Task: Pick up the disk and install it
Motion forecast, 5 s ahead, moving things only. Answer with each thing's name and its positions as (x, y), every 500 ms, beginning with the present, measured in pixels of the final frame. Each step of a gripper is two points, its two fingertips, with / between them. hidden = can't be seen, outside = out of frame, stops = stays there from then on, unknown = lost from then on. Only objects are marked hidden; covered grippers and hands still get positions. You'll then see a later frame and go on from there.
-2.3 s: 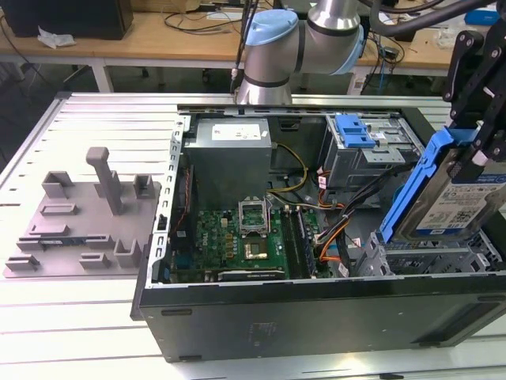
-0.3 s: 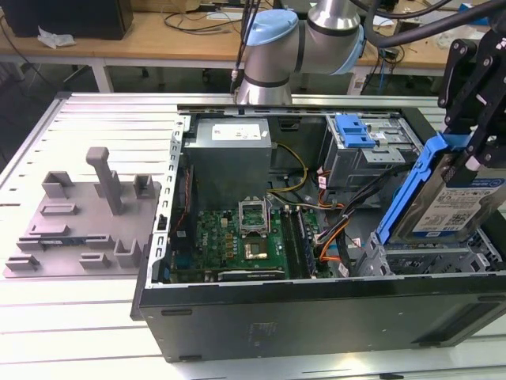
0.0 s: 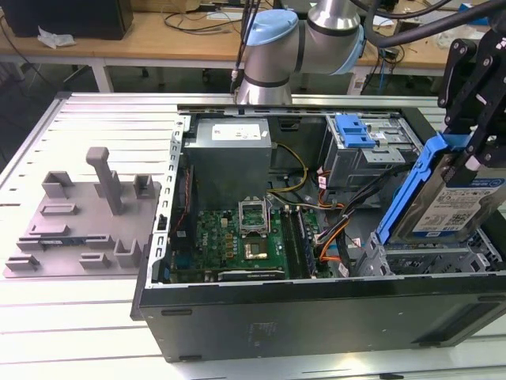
hard disk in blue caddy: (449, 192) (446, 197) (443, 201) (440, 205) (437, 209) (434, 214) (430, 218) (427, 223) (420, 233) (413, 244) (405, 254)
gripper: (445, 154)/(458, 172) (443, 157)/(456, 176) (440, 162)/(452, 181) (437, 166)/(449, 185) (435, 170)/(447, 189) (432, 175)/(443, 193) (429, 179)/(441, 197) (426, 184)/(437, 203) (424, 187)/(435, 205) (421, 181)/(438, 211) (421, 180)/(439, 212)

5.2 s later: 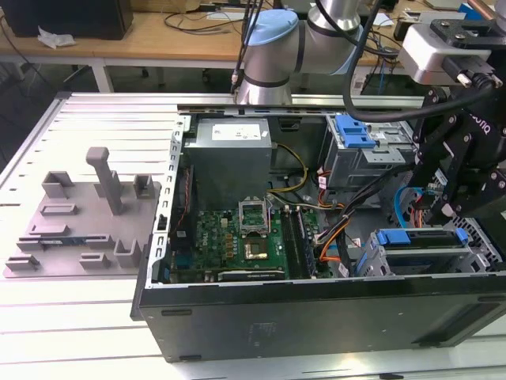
gripper: (421, 180)/(439, 212) (421, 180)/(439, 212) (421, 181)/(439, 212) (419, 177)/(436, 208) (417, 177)/(436, 204) (413, 170)/(433, 193) (412, 166)/(434, 184) (419, 164)/(442, 179) (434, 163)/(454, 174) (457, 162)/(479, 174) (469, 160)/(492, 171)

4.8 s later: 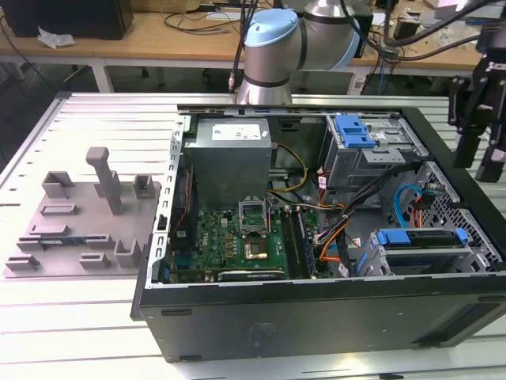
gripper: (466, 161)/(489, 172) (468, 158)/(491, 169) (464, 157)/(484, 168) (468, 154)/(486, 165) (463, 156)/(480, 166) (453, 155)/(468, 166) (450, 154)/(464, 164) (450, 158)/(458, 164) (447, 159)/(455, 164) (443, 158)/(450, 164) (441, 163)/(448, 169)

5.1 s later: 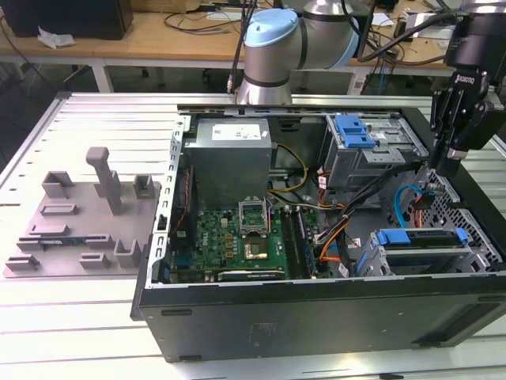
gripper: (441, 164)/(448, 170) (439, 167)/(446, 173) (437, 170)/(444, 176) (436, 173)/(442, 180) (436, 175)/(442, 181) (436, 177)/(442, 183) stops

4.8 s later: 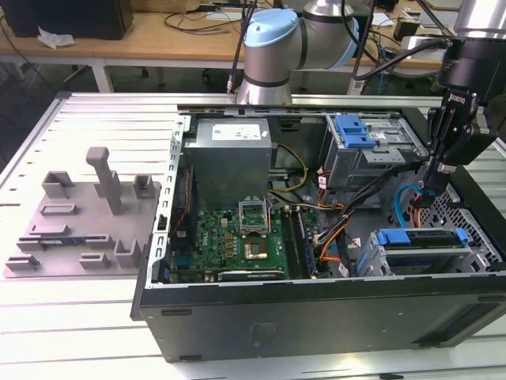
gripper: (437, 180)/(439, 182) (437, 180)/(439, 182) (438, 180)/(440, 182) (439, 181)/(441, 183) (440, 181)/(442, 183) (440, 186)/(442, 188) (442, 191)/(444, 193) (443, 191)/(445, 194) (444, 192)/(446, 195) stops

